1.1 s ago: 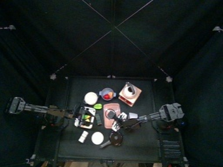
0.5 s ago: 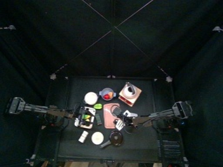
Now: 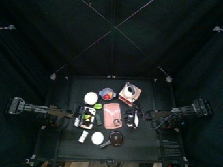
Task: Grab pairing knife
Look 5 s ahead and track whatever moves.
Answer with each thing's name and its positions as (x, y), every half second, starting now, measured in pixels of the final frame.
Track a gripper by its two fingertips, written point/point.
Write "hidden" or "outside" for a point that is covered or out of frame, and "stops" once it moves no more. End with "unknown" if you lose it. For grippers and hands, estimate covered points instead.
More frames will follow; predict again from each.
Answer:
robot's right gripper: (121, 119)/(123, 113) (124, 117)/(127, 112) (127, 116)/(132, 112) (128, 122)/(134, 119) (132, 126)/(138, 123) (134, 129)/(141, 127) (133, 130)/(140, 129) (133, 128)/(139, 127) (132, 128)/(139, 127) stops

